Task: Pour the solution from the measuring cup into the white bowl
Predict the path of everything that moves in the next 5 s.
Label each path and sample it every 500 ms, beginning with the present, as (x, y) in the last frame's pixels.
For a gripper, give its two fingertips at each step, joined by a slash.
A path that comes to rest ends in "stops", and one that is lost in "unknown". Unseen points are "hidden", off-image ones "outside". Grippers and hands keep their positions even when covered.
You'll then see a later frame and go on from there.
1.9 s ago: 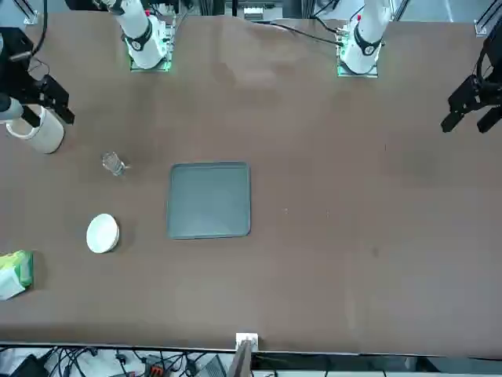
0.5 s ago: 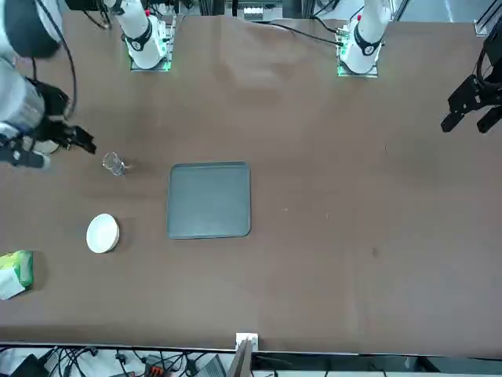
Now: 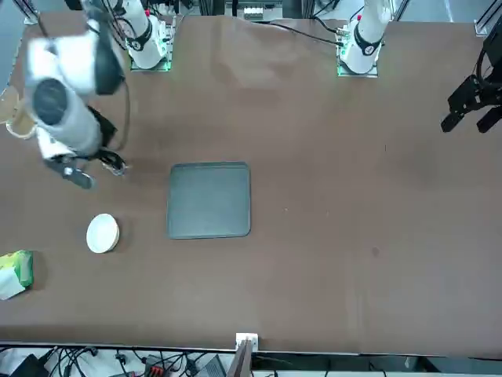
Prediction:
left gripper: (123, 170)/(99, 155) (133, 187)/(117, 167) (131, 196)/(124, 172) (123, 190)/(123, 166) (115, 183)/(122, 161) (112, 179)/(122, 159) (109, 176)/(121, 158) (110, 174)/(119, 160) (109, 174)/(118, 161) (108, 176)/(116, 163) (108, 180)/(115, 167)

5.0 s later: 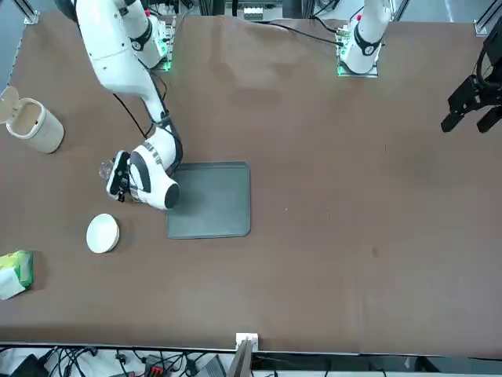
clear measuring cup: (110, 172) (107, 185) hidden hidden hidden hidden (115, 219) (113, 220) (109, 223) (105, 226) (102, 228)
left gripper: (108, 180)/(115, 167) (107, 192)/(111, 178) (111, 210)/(111, 196) (112, 219)/(107, 204) (112, 226)/(106, 210) (113, 229)/(108, 212) (116, 229)/(113, 212) (116, 231)/(115, 211) (113, 234)/(111, 211) (109, 236)/(108, 213) (107, 239)/(107, 216)

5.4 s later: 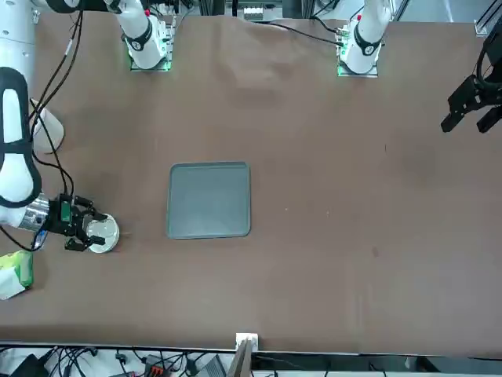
clear measuring cup: (100, 229) (95, 222) (89, 218) (89, 213) (95, 206) hidden hidden (102, 171) (101, 170) (104, 169) (106, 168)
left gripper: (105, 241)/(107, 218) (98, 235)/(102, 211) (93, 231)/(96, 208) (94, 228)/(95, 203) (99, 220)/(98, 196) (103, 205)/(100, 183) (104, 190)/(103, 171) (102, 181)/(106, 164) (102, 179)/(107, 163) (104, 178)/(110, 162) (106, 179)/(112, 160)

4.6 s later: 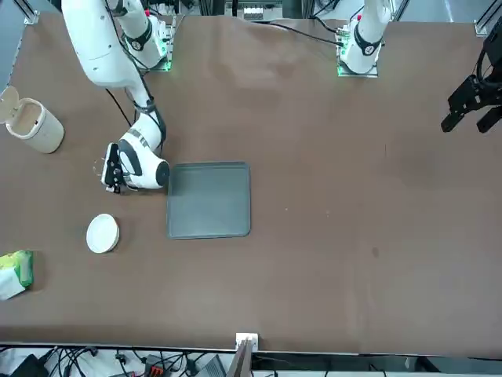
left gripper: (105, 177)/(111, 162) (107, 180)/(112, 160) (111, 183)/(116, 159) (118, 187)/(122, 162) (123, 188)/(122, 163) (122, 181)/(107, 161) (111, 172)/(88, 155) (97, 157)/(68, 148) (85, 145)/(53, 145) (78, 141)/(47, 145) (76, 130)/(45, 134)

